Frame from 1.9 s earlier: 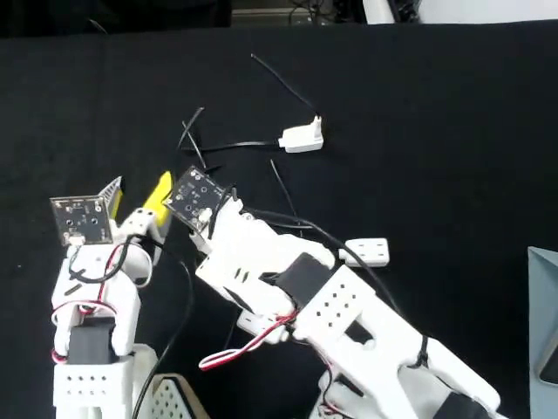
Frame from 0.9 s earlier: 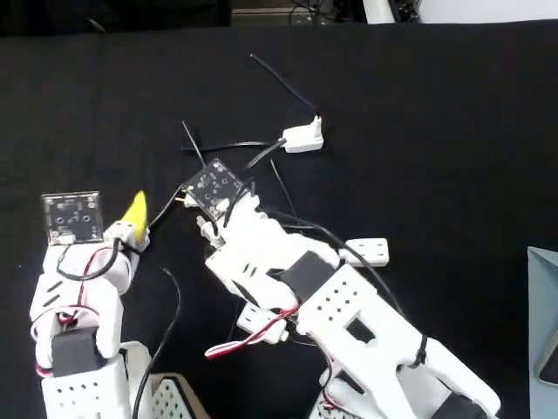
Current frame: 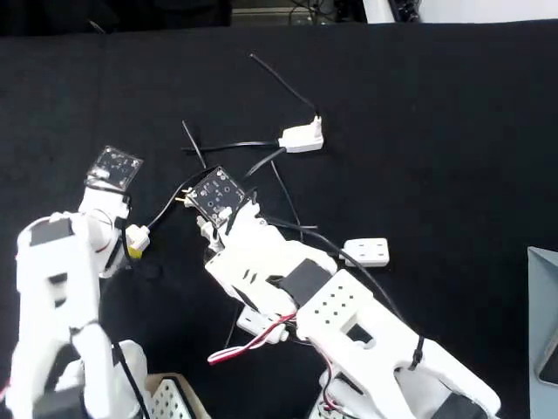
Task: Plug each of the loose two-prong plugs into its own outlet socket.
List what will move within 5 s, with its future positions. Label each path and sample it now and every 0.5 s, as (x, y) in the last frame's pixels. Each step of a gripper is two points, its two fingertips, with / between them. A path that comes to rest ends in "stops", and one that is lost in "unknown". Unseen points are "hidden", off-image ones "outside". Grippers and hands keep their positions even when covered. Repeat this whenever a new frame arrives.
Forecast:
white outlet socket with black cord: (129, 244) (127, 244) (146, 242) (164, 240) (183, 237) (180, 238) (180, 238) (180, 238) (180, 238) (180, 238) hidden
left gripper: (103, 239)/(139, 256) (115, 230)/(139, 248) (117, 226)/(149, 242) (119, 221)/(158, 235) (120, 216)/(167, 229) (75, 255)/(123, 250) stops
right gripper: (210, 244)/(221, 233) (210, 244)/(221, 233) (214, 244)/(226, 232) (218, 243)/(230, 231) (222, 242)/(234, 230) (197, 248)/(208, 236) (180, 242)/(190, 230) (172, 245)/(182, 233) (170, 246)/(180, 234) (169, 246)/(180, 234) (164, 227)/(175, 215)

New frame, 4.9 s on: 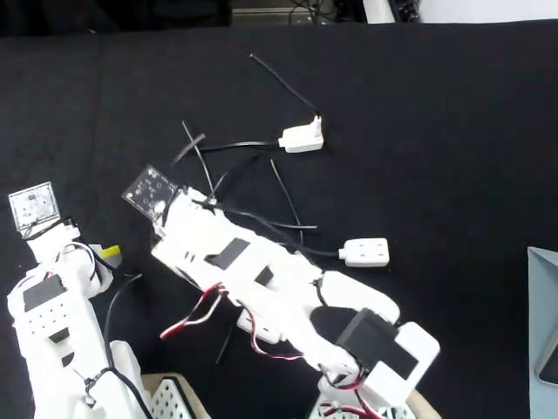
white outlet socket with inserted plug: (302, 137) (303, 130) (308, 123) stops
right gripper: (162, 239)/(173, 227) (173, 180)/(185, 168) (202, 150)/(219, 137) (203, 193)/(222, 176) (204, 236)/(225, 216) (208, 232)/(228, 214) (212, 228)/(231, 213) (213, 228)/(230, 214) (211, 229)/(226, 216) (210, 230)/(222, 218) (206, 230)/(219, 219)

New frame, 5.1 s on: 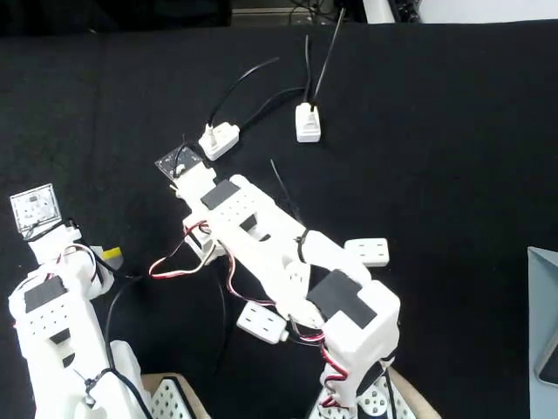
white two-prong plug with black cord: hidden hidden hidden hidden (213, 225) (204, 232) hidden (305, 172) (366, 165) (394, 164) (395, 164)
white two-prong plug with black cord: (189, 196) (183, 202) (186, 184) (193, 177) hidden hidden hidden (198, 173) stops
left gripper: (73, 259)/(120, 251) (73, 259)/(120, 251) (72, 258)/(119, 250) (97, 219)/(151, 214) (116, 190)/(174, 187) (126, 190)/(185, 189) (140, 203)/(198, 207) (157, 218)/(208, 232) (227, 267)/(251, 307) (249, 301)/(251, 347) (256, 299)/(259, 337)
right gripper: (206, 230)/(218, 219) (210, 231)/(222, 220) (217, 220)/(229, 209) (220, 225)/(233, 213) (214, 236)/(226, 223) (205, 244)/(216, 232) (230, 226)/(243, 215) (298, 183)/(314, 177) (357, 173)/(374, 172) (385, 170)/(401, 171) (386, 170)/(402, 171)

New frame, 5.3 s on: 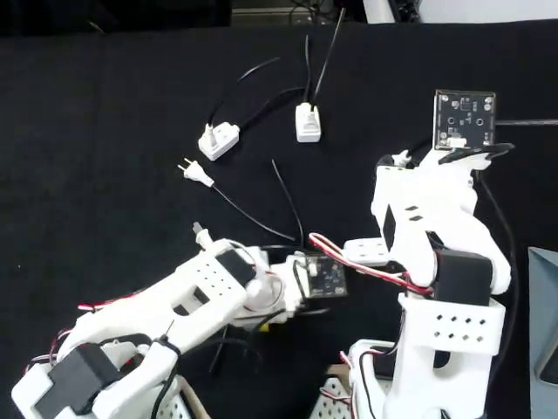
white two-prong plug with black cord: (396, 164) (396, 164) (388, 166) (374, 171) (368, 174) (330, 184) (328, 184) (327, 183) (315, 185) (256, 205) hidden
white outlet socket with black cord: (260, 314) (257, 316) hidden hidden hidden (161, 243) (161, 243) (165, 245) (171, 250) stops
left gripper: (260, 299)/(264, 331) (252, 296)/(259, 325) (211, 266)/(227, 290) (161, 233)/(190, 256) (159, 236)/(201, 269) (106, 227)/(154, 233) (124, 235)/(166, 248) (129, 238)/(168, 252) (113, 236)/(153, 243) (75, 243)/(116, 237) (42, 264)/(78, 245)
right gripper: (386, 170)/(403, 171) (386, 170)/(403, 171) (378, 173)/(395, 173) (364, 178)/(381, 177) (358, 182)/(375, 180) (322, 193)/(338, 189) (320, 192)/(336, 187) (319, 192)/(335, 187) (308, 194)/(323, 188) (250, 216)/(264, 207) (175, 238)/(186, 226)

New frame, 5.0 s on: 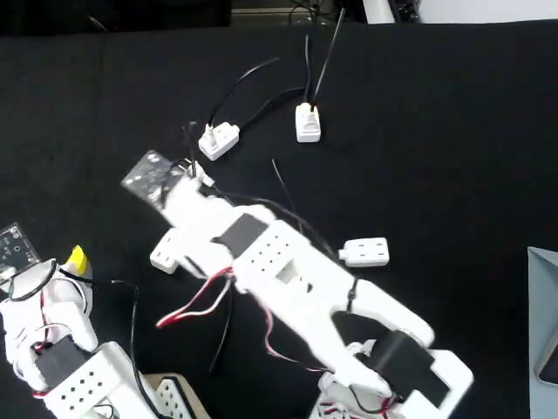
white outlet socket with black cord: (171, 250) (171, 250) hidden hidden hidden hidden hidden hidden hidden (270, 133) (270, 133)
left gripper: (42, 264)/(78, 245) (42, 264)/(78, 245) (42, 264)/(78, 245) (42, 264)/(78, 245) (42, 264)/(78, 245) (44, 265)/(81, 247) (45, 265)/(83, 248) (45, 265)/(83, 248) (45, 265)/(83, 248) (49, 264)/(87, 248) (64, 259)/(103, 249)
right gripper: (175, 238)/(186, 226) (162, 255)/(173, 243) (161, 257)/(171, 245) (160, 260)/(169, 247) (160, 261)/(168, 248) (177, 225)/(188, 213) (220, 171)/(233, 160) (254, 147)/(274, 135) (233, 170)/(259, 154) (208, 193)/(225, 179) (208, 189)/(217, 180)

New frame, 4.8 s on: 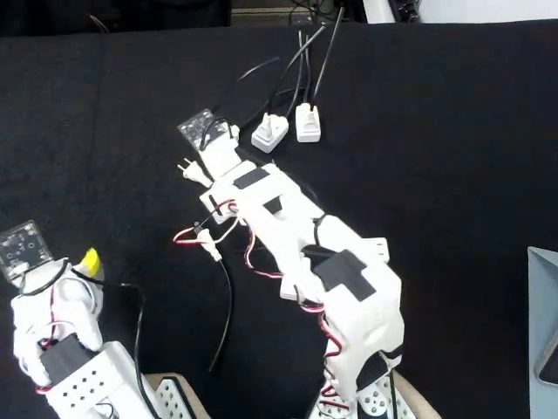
white two-prong plug with black cord: (196, 173) (194, 168) (249, 178) (293, 185) hidden hidden hidden hidden hidden hidden (310, 230)
left gripper: (54, 262)/(92, 248) (78, 255)/(119, 250) (107, 252)/(149, 252) (132, 251)/(175, 257) (142, 260)/(185, 271) stops
right gripper: (209, 190)/(218, 182) (206, 186)/(214, 177) (252, 199)/(261, 195) (291, 212)/(301, 211) (304, 223)/(313, 219) (316, 223)/(319, 212) (307, 231)/(308, 221) (303, 234)/(305, 224) (306, 235)/(311, 226) (309, 237)/(317, 228) (311, 237)/(321, 229)

